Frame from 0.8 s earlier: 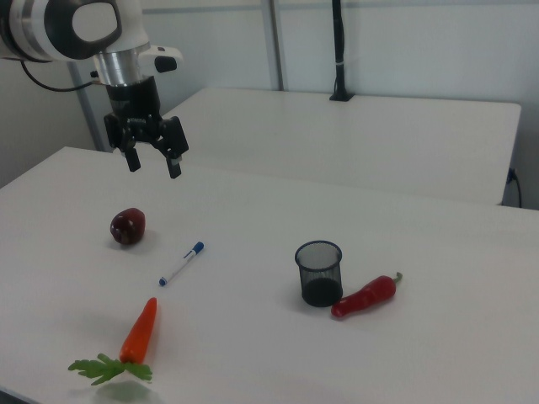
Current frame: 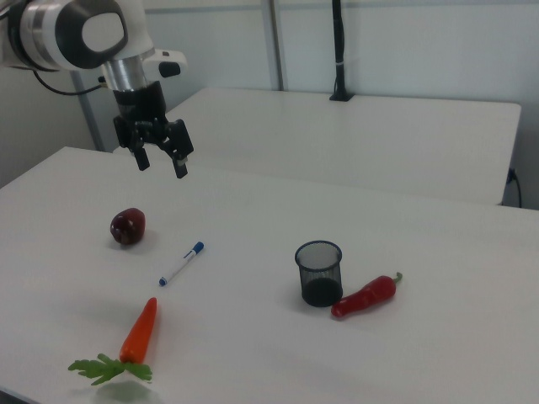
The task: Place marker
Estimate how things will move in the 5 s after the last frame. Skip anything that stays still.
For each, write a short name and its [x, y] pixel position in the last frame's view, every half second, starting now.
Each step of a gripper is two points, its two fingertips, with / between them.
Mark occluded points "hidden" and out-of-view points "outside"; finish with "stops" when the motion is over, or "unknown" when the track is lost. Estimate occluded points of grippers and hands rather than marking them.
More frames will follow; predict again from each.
white marker with blue cap: [182, 263] [182, 263] [182, 263] [182, 263] [182, 264] [184, 265] [185, 266] [184, 255] [195, 234] [210, 211] [275, 199]
gripper: [181, 176]/[147, 169] [193, 195]/[160, 189] [198, 228]/[167, 221] [206, 256]/[176, 250] [204, 260]/[186, 256] [198, 260]/[188, 258] [195, 260]/[190, 259] [195, 253]/[190, 251] [185, 216]/[179, 215] [217, 204]/[211, 202] [288, 192]/[283, 189]

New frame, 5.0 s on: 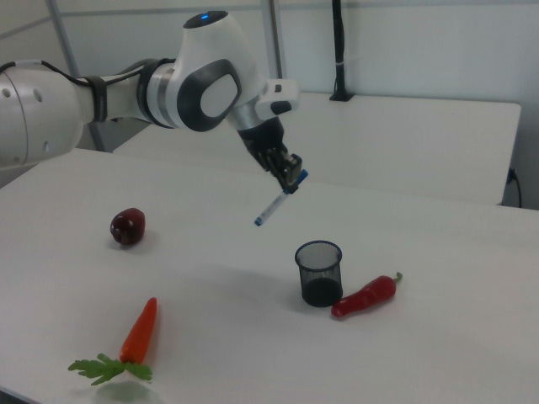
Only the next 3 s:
white marker with blue cap: [281, 198] [302, 214] [322, 230] [327, 251] [323, 263] stops
gripper: [294, 190]/[289, 188] [337, 197]/[331, 194] [343, 225]/[338, 222] [344, 229]/[335, 225] [339, 220]/[315, 210] [268, 181]/[238, 175] [188, 173]/[155, 170]

